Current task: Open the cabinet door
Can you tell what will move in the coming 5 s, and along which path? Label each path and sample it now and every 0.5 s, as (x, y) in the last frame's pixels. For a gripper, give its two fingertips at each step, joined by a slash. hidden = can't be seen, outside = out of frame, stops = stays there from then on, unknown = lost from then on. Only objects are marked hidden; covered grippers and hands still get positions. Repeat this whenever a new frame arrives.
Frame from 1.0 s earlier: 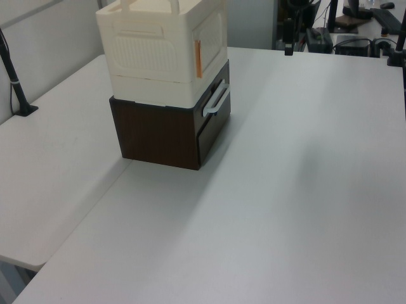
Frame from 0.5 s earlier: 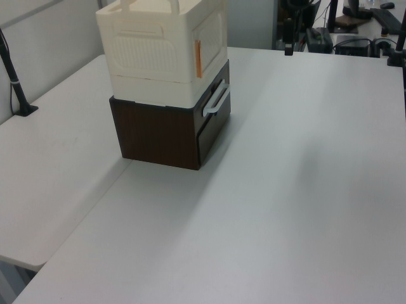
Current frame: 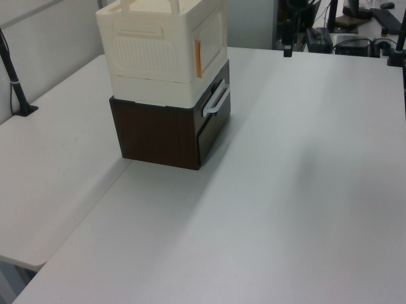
cream cabinet door with orange handle: (209, 43) (209, 43) (209, 43) (209, 43) (209, 43) (211, 43) (220, 45) (241, 42) (253, 39) (260, 36) (263, 33)
gripper: (291, 44)/(287, 57) (259, 54)/(254, 69) (226, 47)/(215, 60) (205, 42)/(194, 56) (200, 49)/(193, 57) (202, 53)/(200, 56) (225, 54)/(223, 57) (274, 34)/(269, 47) (282, 5)/(275, 18) (270, 13)/(263, 27) (277, 14)/(269, 27)

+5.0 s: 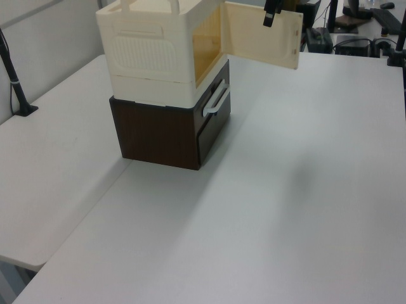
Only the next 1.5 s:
cream cabinet door with orange handle: (262, 34) (266, 26) stops
gripper: (276, 13)/(268, 26) (282, 24)/(274, 37) (289, 43)/(282, 57) (294, 51)/(286, 64)

